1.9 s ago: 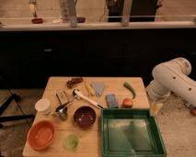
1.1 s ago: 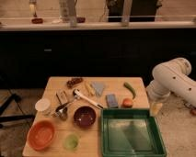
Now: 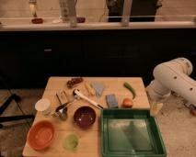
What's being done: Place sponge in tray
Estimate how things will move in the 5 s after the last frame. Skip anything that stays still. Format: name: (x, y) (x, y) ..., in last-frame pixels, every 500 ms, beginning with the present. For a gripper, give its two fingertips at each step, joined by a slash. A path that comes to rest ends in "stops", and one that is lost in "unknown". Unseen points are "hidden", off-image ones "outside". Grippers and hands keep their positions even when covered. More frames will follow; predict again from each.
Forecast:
robot's right gripper: (152, 114)/(146, 92) (147, 112)/(132, 92) (143, 111)/(123, 95) (142, 110)/(121, 96) (132, 101)/(111, 96) (132, 99)/(110, 96) (126, 96)/(105, 95) (121, 95)/(101, 95) (119, 95)/(100, 95) (117, 95)/(99, 95) (116, 97)/(98, 97)

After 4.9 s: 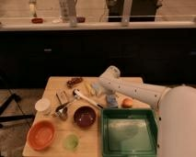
blue sponge: (112, 101) (112, 101) (112, 102) (111, 102) (111, 101) (111, 98) (110, 95) (111, 95) (113, 100) (116, 106) (118, 110)
robot's right gripper: (116, 97)/(98, 96) (117, 99)/(99, 98) (117, 99)/(100, 98) (115, 99)/(101, 98) (110, 99)/(107, 99) (109, 95)/(108, 95) (108, 90)/(107, 90) (109, 90)/(108, 90) (113, 95)/(112, 94) (118, 100)/(117, 100) (120, 106)/(119, 105)

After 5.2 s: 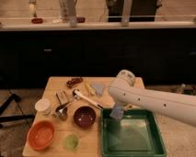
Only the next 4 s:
blue sponge: (118, 111) (120, 111) (121, 115) (122, 120) (126, 124) (127, 127) stops
robot's right gripper: (120, 106)/(119, 105) (121, 106)/(120, 105) (129, 111)/(128, 110) (128, 117)/(127, 116) (131, 123)/(131, 122) (132, 126)/(132, 125) (132, 126)/(132, 125) (132, 127)/(132, 124) (134, 133)/(130, 119)

